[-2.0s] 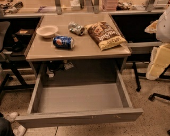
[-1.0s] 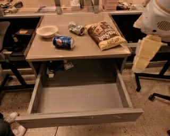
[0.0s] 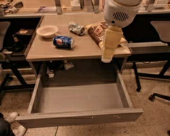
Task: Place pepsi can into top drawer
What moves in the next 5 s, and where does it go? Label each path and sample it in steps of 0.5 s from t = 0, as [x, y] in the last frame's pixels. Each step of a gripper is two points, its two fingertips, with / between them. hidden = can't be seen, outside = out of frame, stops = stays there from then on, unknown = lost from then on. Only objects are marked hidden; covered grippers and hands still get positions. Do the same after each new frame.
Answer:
robot gripper with yellow fingers: [106, 61]/[108, 20] [88, 57]/[92, 20] [71, 50]/[76, 18] [64, 49]/[70, 18] [52, 44]/[58, 19] [52, 44]/[58, 20] [52, 46]/[59, 23] [56, 48]/[63, 27] [59, 50]/[66, 31] [61, 50]/[66, 33] [63, 48]/[66, 36]

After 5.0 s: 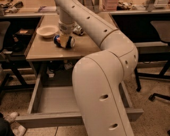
blue Pepsi can: [64, 41] [65, 42] [67, 42] [71, 45] [75, 50] [78, 52] [85, 57] [87, 67] [86, 72] [81, 81] [76, 87]
robot gripper with yellow fingers: [63, 48]/[66, 36] [64, 48]/[67, 37] [66, 48]/[69, 37] [70, 51]/[74, 40] [74, 57]/[78, 45] [77, 59]/[81, 46] [83, 65]/[88, 51] [85, 74]/[90, 60] [83, 79]/[89, 65] [78, 88]/[84, 75] [74, 94]/[79, 82]

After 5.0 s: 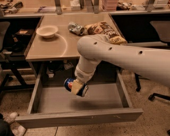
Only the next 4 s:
blue Pepsi can: [76, 87] [75, 93] [74, 97] [74, 99] [74, 99] [74, 98] [74, 98] stops
robot gripper with yellow fingers: [74, 94]/[79, 82] [72, 100]/[79, 88] [71, 104]/[78, 92] [71, 105]/[77, 94] [71, 104]/[77, 94] [71, 104]/[77, 94] [71, 104]/[77, 93] [71, 105]/[80, 93] [69, 108]/[86, 93]

